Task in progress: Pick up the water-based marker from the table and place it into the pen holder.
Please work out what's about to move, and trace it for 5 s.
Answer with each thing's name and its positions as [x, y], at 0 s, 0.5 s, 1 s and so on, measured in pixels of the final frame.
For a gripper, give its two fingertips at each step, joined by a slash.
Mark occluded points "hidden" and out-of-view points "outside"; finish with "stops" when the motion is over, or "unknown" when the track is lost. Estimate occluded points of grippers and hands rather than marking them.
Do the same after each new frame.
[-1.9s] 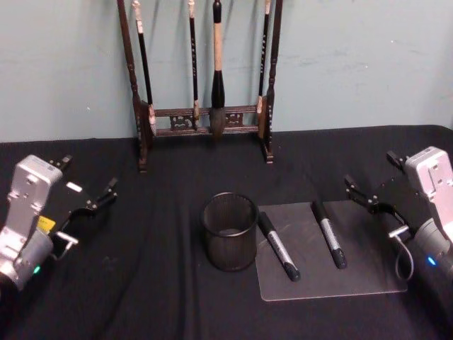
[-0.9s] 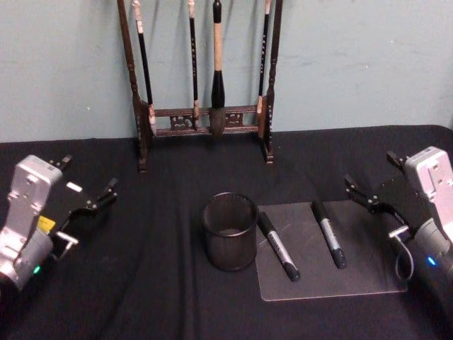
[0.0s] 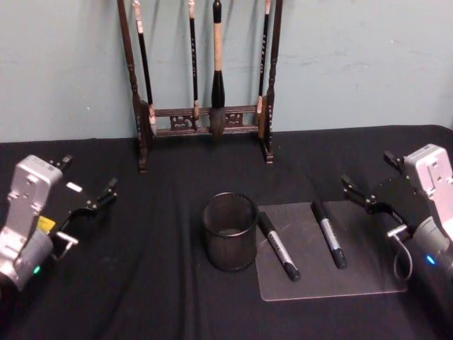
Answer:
black marker with silver label: [329, 234] [329, 234] [329, 234] [329, 234] [329, 234] [329, 234] [329, 234] [329, 234] [331, 231] [331, 202] [325, 162]
robot's right gripper: [348, 179]/[387, 157] [329, 186]/[365, 166] [313, 198]/[348, 180] [308, 212]/[343, 196] [305, 217]/[339, 202] [303, 223]/[336, 207] [303, 222]/[336, 207] [309, 219]/[329, 209] [316, 216]/[324, 212] [312, 190]/[321, 187] [312, 140]/[320, 135]

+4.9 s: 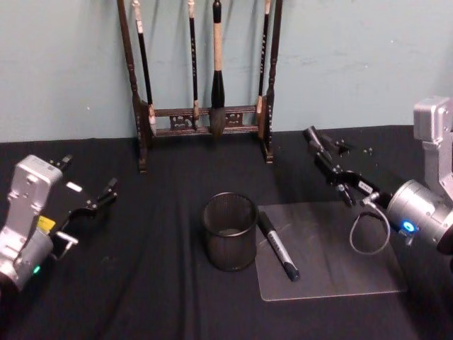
black marker with silver label: [330, 167] [304, 140] [262, 149] [225, 159] [214, 174] [212, 178] [220, 206] [224, 221] stops
robot's right gripper: [314, 145]/[322, 141] [286, 120]/[293, 115] [232, 120]/[239, 114] [203, 140]/[210, 134] [191, 156]/[197, 150] [189, 162]/[196, 156] [188, 162]/[196, 155] [180, 168]/[202, 149] [180, 170]/[206, 147] [231, 146]/[259, 124] [270, 160]/[300, 138]

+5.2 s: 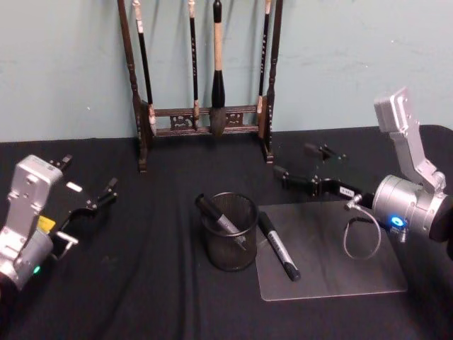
black marker with silver label: [279, 246] [279, 246] [279, 246] [279, 246] [279, 246] [279, 246] [279, 246] [279, 246] [279, 246] [279, 244] [280, 231]
robot's right gripper: [278, 173]/[308, 151] [275, 207]/[303, 184] [268, 233]/[293, 205] [264, 244]/[288, 216] [264, 251]/[288, 221] [263, 253]/[286, 224] [264, 255]/[287, 226] [264, 256]/[286, 227] [265, 253]/[284, 229] [272, 245]/[278, 236] [275, 236]/[281, 230]

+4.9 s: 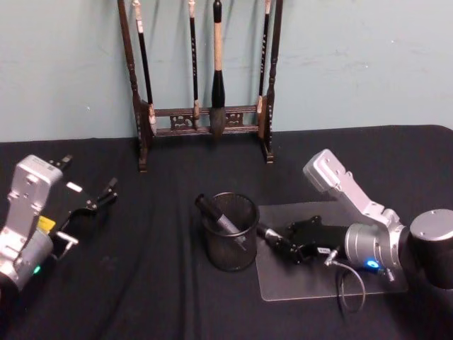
black marker with silver label: [279, 242] [286, 191] [278, 160] [248, 159] [218, 158] [220, 181] [222, 204] [224, 227] stops
robot's right gripper: [274, 240]/[279, 234] [283, 201]/[289, 195] [284, 139]/[291, 134] [236, 127]/[243, 122] [216, 160]/[222, 156] [210, 175]/[216, 170] [207, 176]/[218, 167] [200, 181]/[225, 161] [200, 181]/[227, 158] [253, 137]/[285, 120] [294, 152]/[329, 134]

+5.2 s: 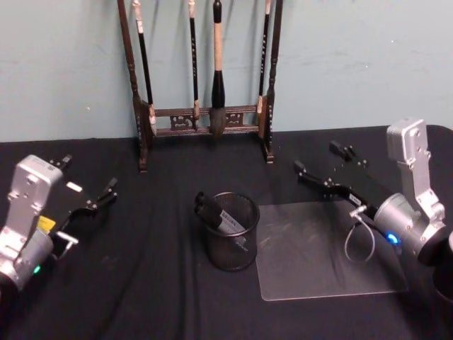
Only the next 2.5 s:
robot's right gripper: [298, 166]/[333, 147] [296, 192]/[330, 172] [294, 196]/[327, 176] stops

